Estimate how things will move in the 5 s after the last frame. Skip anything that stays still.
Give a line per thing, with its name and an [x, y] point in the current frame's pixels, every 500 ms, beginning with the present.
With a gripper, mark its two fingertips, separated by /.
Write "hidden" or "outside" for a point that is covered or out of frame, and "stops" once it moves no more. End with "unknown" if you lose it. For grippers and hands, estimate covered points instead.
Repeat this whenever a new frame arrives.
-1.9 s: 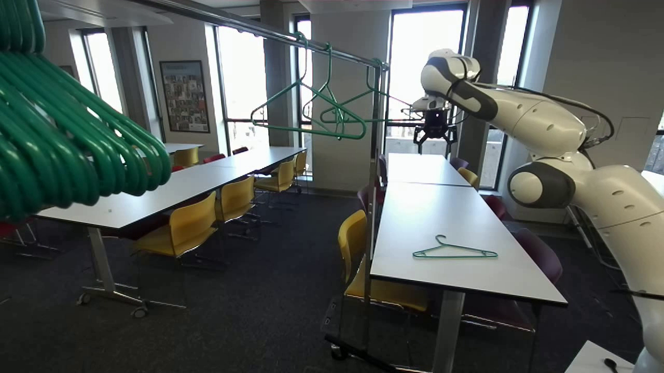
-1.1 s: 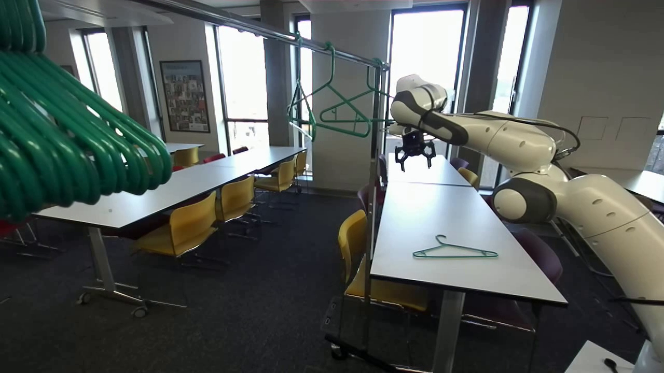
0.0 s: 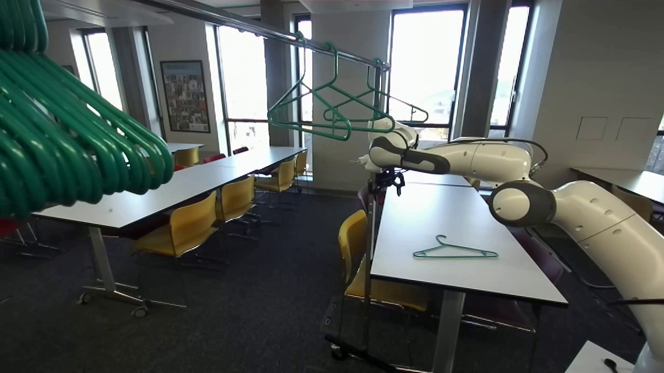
gripper: [378, 201]/[398, 195] [370, 218]/[389, 212] [378, 226]/[396, 220] [391, 232]/[409, 227] [398, 238]/[416, 231] [395, 233]/[410, 224] [409, 198]/[423, 189] [412, 197]/[426, 189] [403, 177]/[415, 165] [400, 148]/[412, 138] [402, 134]/[410, 129]

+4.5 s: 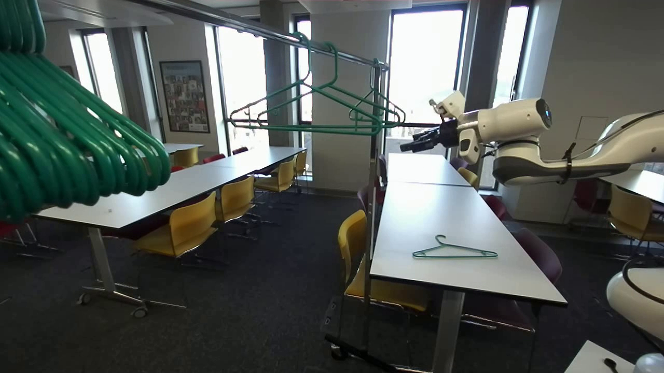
green plastic hanger: [330, 100] [329, 100] [328, 100] [328, 100] [329, 100] [329, 100] [328, 100] [327, 100] [327, 92] [341, 91] [362, 97]
gripper: [400, 149]/[412, 139] [402, 135]/[410, 129] [401, 135]/[407, 132] [390, 138]/[397, 132] [388, 132]/[396, 126] [390, 125]/[398, 119] [389, 123]/[393, 120] [390, 122]/[390, 122] [389, 121]/[389, 121] [404, 93]/[405, 93] [423, 107]/[424, 106]

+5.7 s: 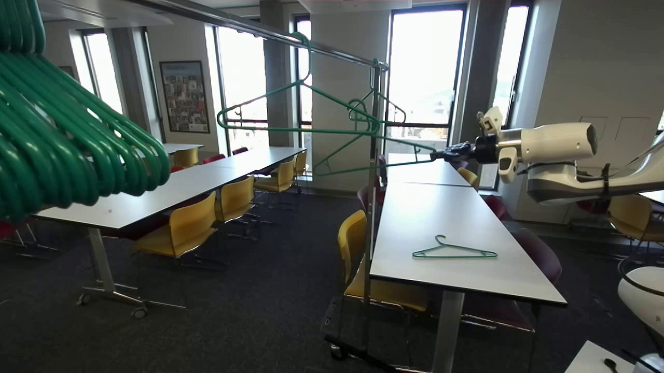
green plastic hanger: [372, 146] [381, 206] [403, 200] [414, 191] [431, 206] [453, 218] [454, 217] [448, 208] [452, 202] [454, 199] [450, 207]
gripper: [429, 156]/[430, 155] [432, 200]/[433, 198] [445, 187]/[445, 185] [446, 178]/[447, 176] [454, 192]/[455, 190] [470, 205]/[470, 203] [467, 206]/[467, 204] [457, 204]/[457, 202] [461, 200]/[461, 198] [462, 200]/[462, 198] [458, 213]/[458, 212]

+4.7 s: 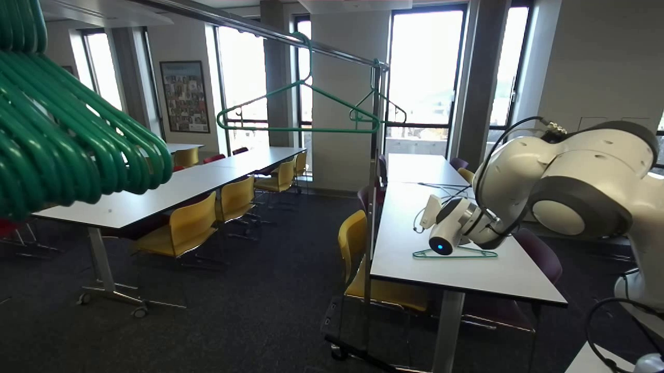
green plastic hanger: [453, 197] [448, 215] [447, 220] [449, 227] [451, 235] [453, 244] [454, 252] [454, 257] stops
gripper: [460, 201]/[460, 199] [453, 222]/[454, 221] [449, 225]/[450, 224] [454, 230]/[455, 228] [455, 233]/[456, 231] [459, 239]/[460, 238] [459, 243]/[459, 242] [458, 247]/[458, 244] [462, 258]/[460, 243] [460, 272]/[459, 250] [467, 290]/[468, 269]

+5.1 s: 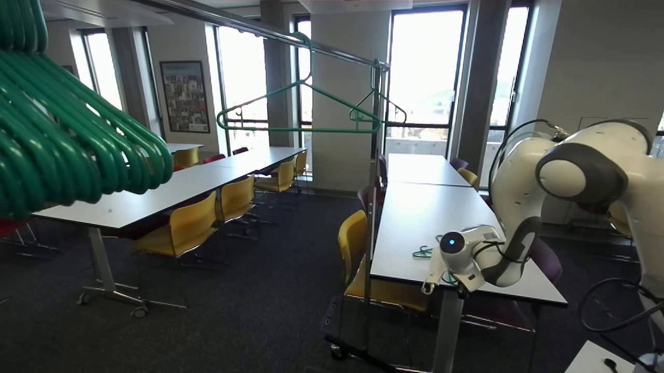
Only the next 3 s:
gripper: [464, 295]/[466, 273] [452, 302]/[458, 280] [439, 296]/[452, 280] [433, 241]/[450, 236] [430, 211]/[449, 209] stops

